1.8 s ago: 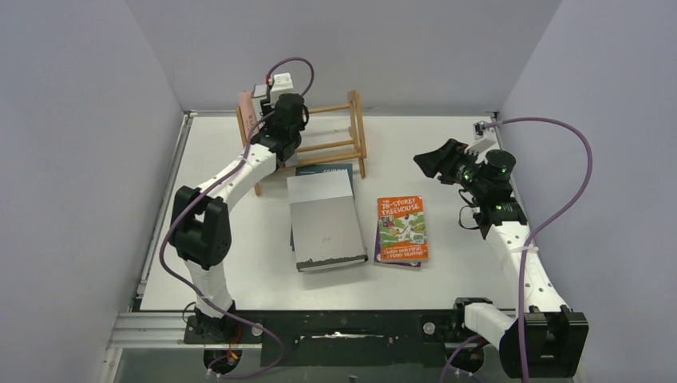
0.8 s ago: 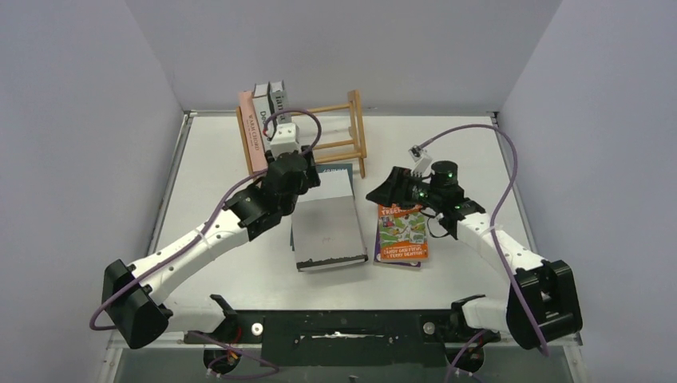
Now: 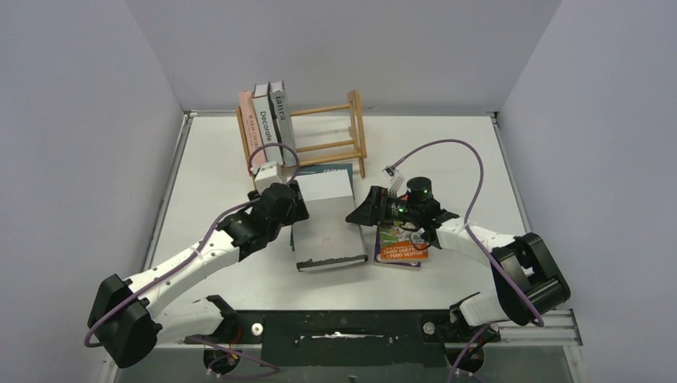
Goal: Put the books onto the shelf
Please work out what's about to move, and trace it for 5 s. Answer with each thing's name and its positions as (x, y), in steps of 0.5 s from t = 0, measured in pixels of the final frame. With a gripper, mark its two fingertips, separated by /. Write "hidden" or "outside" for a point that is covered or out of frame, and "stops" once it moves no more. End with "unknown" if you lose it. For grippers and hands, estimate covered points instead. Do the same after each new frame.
large grey and white book: (326, 219) (326, 219) (337, 219) (350, 211) (359, 184) (340, 132) (320, 105) (314, 104) (299, 110) stops
robot's left gripper: (281, 210)/(304, 204) (295, 213)/(315, 208) (308, 210)/(328, 207) (323, 203)/(342, 202) (334, 185)/(353, 186) (256, 166)/(278, 159) (256, 185)/(278, 179) (254, 189)/(276, 182) (251, 195)/(273, 188) (251, 199)/(272, 192) (252, 201)/(274, 193)
robot's right gripper: (347, 220)/(359, 220) (347, 221)/(358, 222) (347, 222)/(358, 222) (355, 216)/(361, 217) (371, 200)/(373, 200) (348, 128)/(352, 127) (319, 114)/(325, 113) (315, 107)/(321, 106) (298, 116)/(304, 114) (284, 116)/(300, 111) (281, 121)/(299, 115)

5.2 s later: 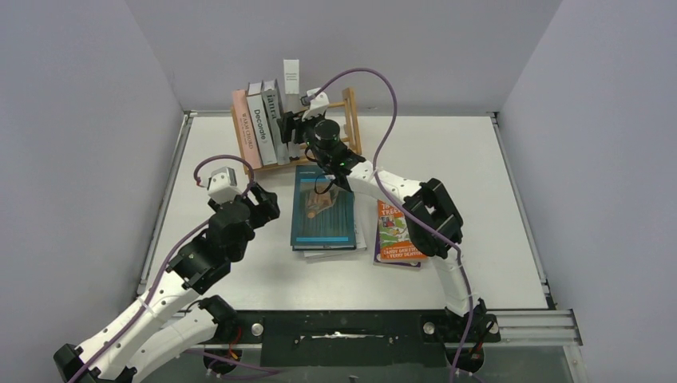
robot's left gripper: (253, 202)/(274, 194) (253, 202)/(273, 195) (256, 203)/(277, 195) (257, 202)/(278, 194) (257, 202)/(278, 194) (256, 203)/(277, 195) (258, 204)/(278, 196) (258, 205)/(279, 196) (258, 204)/(278, 196) (258, 204)/(279, 196) (276, 207)/(294, 199)
robot's right gripper: (277, 119)/(296, 112) (274, 118)/(292, 110) (283, 119)/(301, 112) (291, 97)/(308, 91) (287, 107)/(303, 102) (286, 109)/(297, 105) (281, 117)/(291, 111) (276, 132)/(293, 119) (281, 142)/(300, 128) (288, 132)/(309, 117) (327, 152)/(350, 142)

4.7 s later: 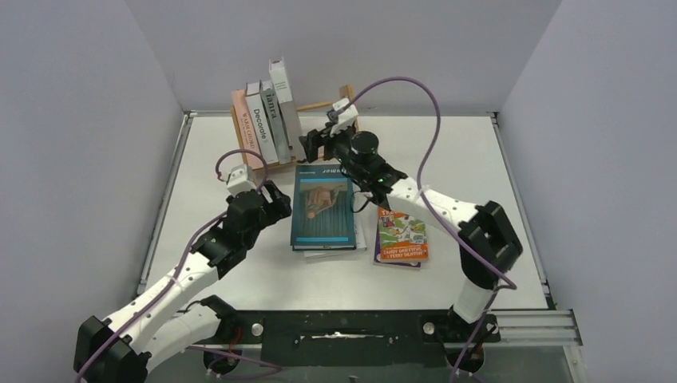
teal Humor book: (323, 207) (323, 207) (323, 207) (327, 207) (328, 212) (329, 218) (334, 222) (340, 225) (346, 228) (339, 230) (332, 231)
white palm-leaf book: (331, 212) (331, 212) (331, 212) (332, 212) (331, 218) (330, 225) (334, 229) (339, 232) (345, 235) stops
robot's left gripper: (268, 205)/(288, 197) (285, 212)/(303, 205) (294, 213)/(310, 206) (301, 215)/(313, 209) (305, 217)/(309, 215) (304, 217)/(308, 215) (308, 227)/(311, 226) (319, 230)/(321, 228) stops
robot's right gripper: (301, 137)/(324, 124) (338, 176)/(359, 169) (347, 200)/(366, 197) (341, 211)/(358, 209) (345, 210)/(362, 209) (358, 203)/(375, 203) (360, 214)/(376, 214) (360, 219)/(376, 221) (359, 214)/(376, 218) (354, 211)/(371, 213) (342, 221)/(358, 221)

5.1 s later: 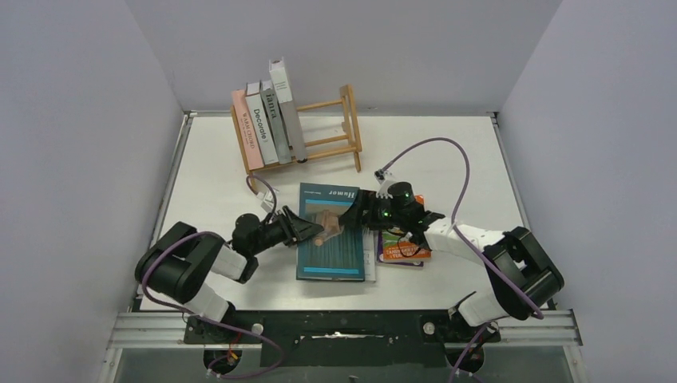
teal Humor book: (330, 232) (323, 233) (315, 232) (309, 222) (317, 219) (320, 216) (325, 205) (336, 146) (346, 82) (328, 81) (319, 89)
robot's left gripper: (319, 230)/(323, 228) (309, 229)/(318, 228) (304, 226)/(312, 225) (300, 216)/(302, 216) (310, 213)/(311, 214) (315, 209)/(314, 210) (309, 185)/(313, 190) (255, 152)/(272, 151) (251, 158)/(269, 154) stops
robot's right gripper: (340, 221)/(356, 221) (332, 222)/(346, 220) (320, 219)/(335, 215) (318, 212)/(332, 206) (338, 211)/(343, 203) (339, 212)/(338, 207) (341, 211)/(341, 206) (351, 150)/(357, 144) (349, 87)/(358, 84) (330, 84)/(339, 81) (318, 90)/(327, 88)

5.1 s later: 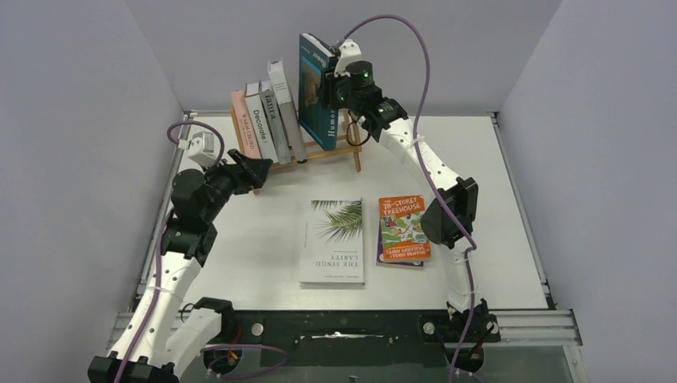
teal Humor book: (318, 92) (318, 94) (316, 108) (310, 109) (304, 109) stops
robot's left gripper: (253, 163)/(270, 159) (254, 168)/(271, 164) (254, 170)/(271, 166) (254, 171)/(271, 167) (254, 173)/(271, 168) (254, 174)/(272, 169) (272, 196)/(287, 191) (303, 228)/(318, 225) (304, 235)/(315, 232) (313, 231)/(313, 231) (302, 222)/(302, 222)
robot's right gripper: (317, 92)/(327, 89) (316, 95)/(326, 92) (314, 107)/(323, 104) (305, 107)/(316, 104) (291, 120)/(307, 113) (290, 117)/(306, 109) (325, 132)/(344, 125) (346, 204)/(363, 200) (352, 226)/(368, 223) (351, 232)/(366, 230) (360, 222)/(375, 221)

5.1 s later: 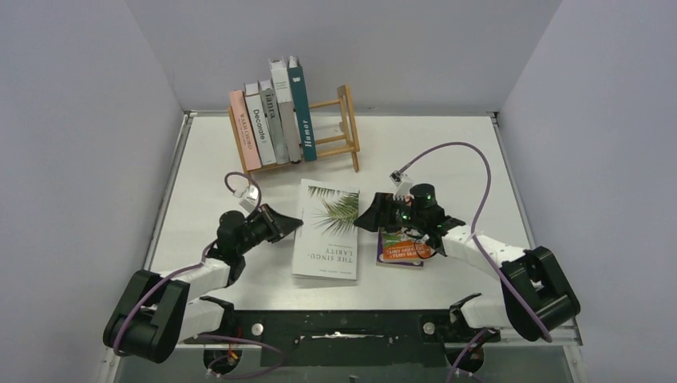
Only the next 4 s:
white palm-leaf book: (327, 231) (332, 227) (335, 228) (337, 212) (339, 183) (345, 142) (345, 101) (333, 110) (323, 110)
robot's left gripper: (302, 222)/(302, 222) (308, 218)/(308, 218) (311, 221)/(311, 221) (311, 213)/(311, 213) (291, 180)/(301, 178) (260, 179)/(276, 173) (263, 187)/(278, 180) stops
robot's right gripper: (355, 224)/(369, 223) (349, 230)/(359, 229) (347, 235)/(349, 234) (347, 231)/(347, 231) (348, 210)/(350, 206) (354, 147)/(360, 143) (348, 104)/(357, 102) (329, 112)/(339, 109) (318, 112)/(327, 110)

